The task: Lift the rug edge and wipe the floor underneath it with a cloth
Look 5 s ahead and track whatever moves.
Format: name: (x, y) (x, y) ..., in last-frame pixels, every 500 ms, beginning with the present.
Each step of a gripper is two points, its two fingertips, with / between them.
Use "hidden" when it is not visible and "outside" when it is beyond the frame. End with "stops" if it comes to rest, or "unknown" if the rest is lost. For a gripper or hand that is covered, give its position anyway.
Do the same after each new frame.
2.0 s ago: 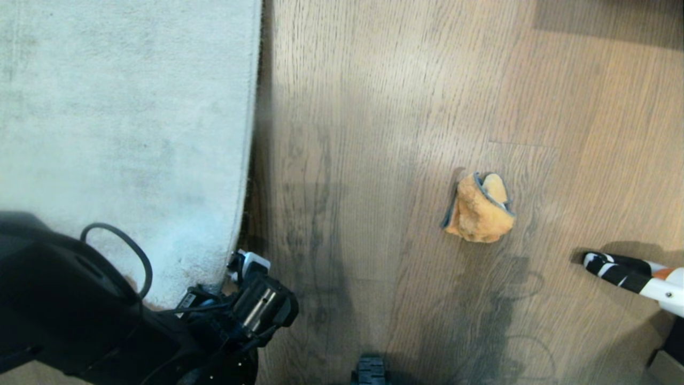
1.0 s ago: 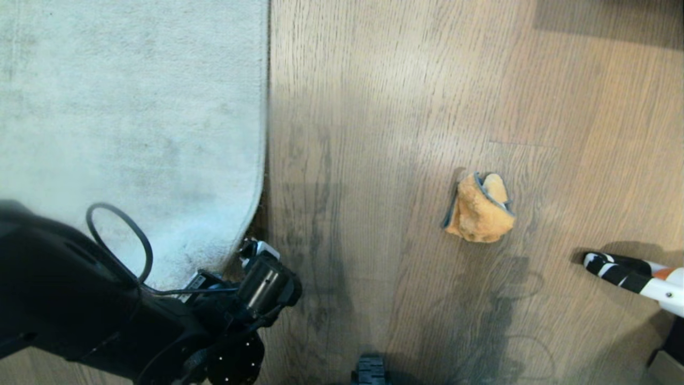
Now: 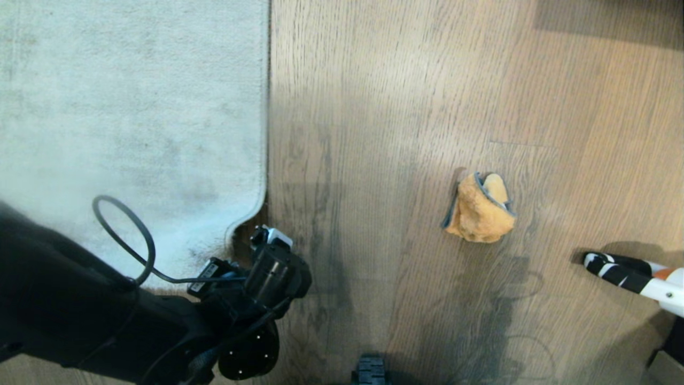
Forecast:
robot's left gripper: (229, 267)/(233, 269) (247, 273)/(249, 274) (248, 278)/(249, 279) (241, 276)/(257, 284) (232, 275)/(268, 291) (233, 274)/(274, 291) (232, 274)/(272, 291) (223, 273)/(263, 291) (217, 273)/(259, 290) (211, 271)/(252, 288) (195, 271)/(239, 288)

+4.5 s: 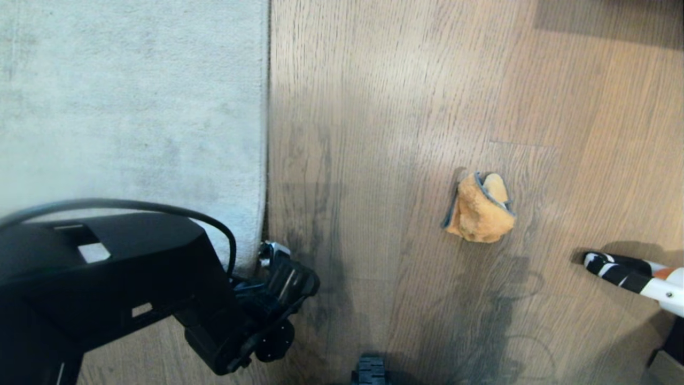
robot's left gripper: (211, 272)/(253, 288) (197, 272)/(240, 288) (179, 271)/(226, 287) (177, 268)/(226, 283) (195, 260)/(242, 275) (190, 257)/(238, 270) (182, 254)/(232, 267) (183, 250)/(234, 262) (197, 236)/(248, 245) (198, 227)/(249, 234) (193, 221)/(244, 227)

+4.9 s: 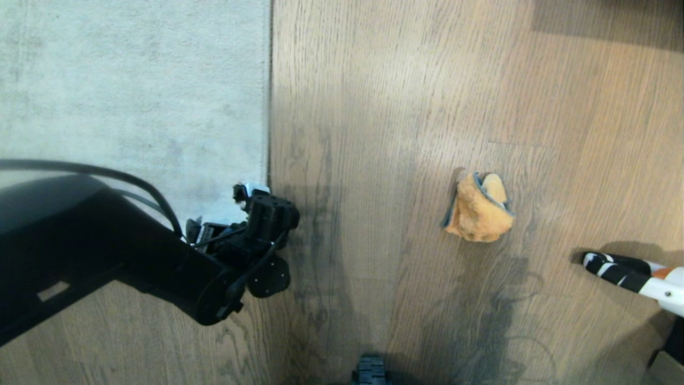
light grey rug: (130, 133) (131, 137) (131, 140) (131, 141) (131, 140) (130, 140) (130, 140) (130, 141) (127, 136) (124, 122) (120, 110)
robot's left gripper: (193, 221)/(244, 228) (201, 235)/(251, 245) (206, 251)/(255, 265) (190, 256)/(239, 270) (185, 253)/(234, 269) (190, 250)/(237, 267) (208, 256)/(234, 266) (216, 262)/(220, 264) (199, 248)/(204, 249) (162, 223)/(168, 225) (106, 200)/(114, 201)

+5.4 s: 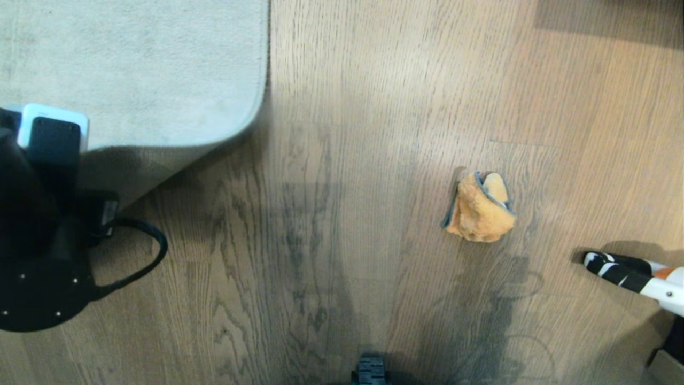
light grey rug: (115, 106) (107, 94) (99, 82) (92, 73) (94, 73) (97, 73) (100, 74) (101, 77) (103, 80) stops
robot's left gripper: (55, 184)/(64, 184) outside outside outside outside outside outside outside outside outside outside

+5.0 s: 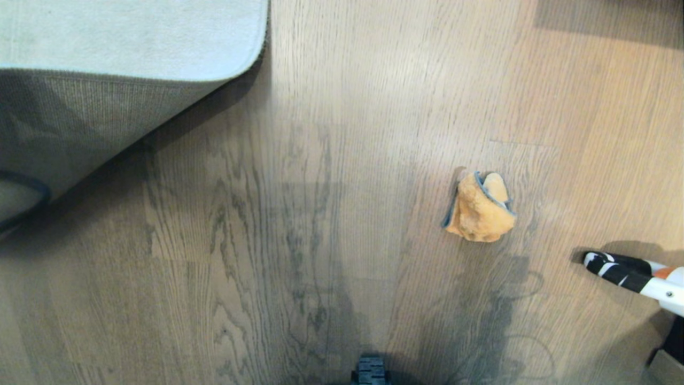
light grey rug: (103, 83) (103, 84) (103, 84) (102, 85) (101, 85) (103, 92) (104, 109) (104, 119) stops

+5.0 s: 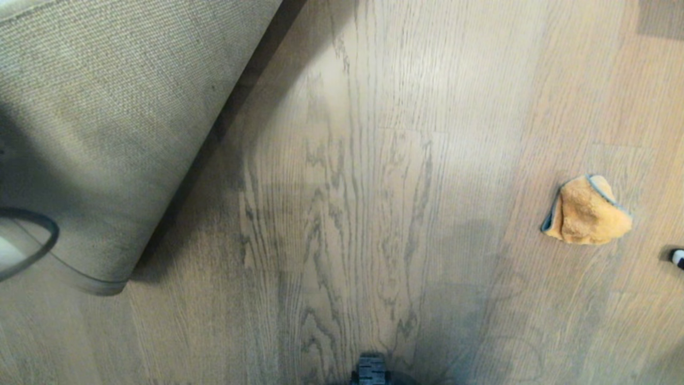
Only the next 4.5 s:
robot's left gripper: outside outside outside outside outside outside outside outside/(1, 164) outside/(3, 166) outside/(7, 169)
robot's right gripper: outside outside outside outside outside outside (658, 382)/(660, 381) outside outside/(651, 376) (574, 323)/(623, 311)

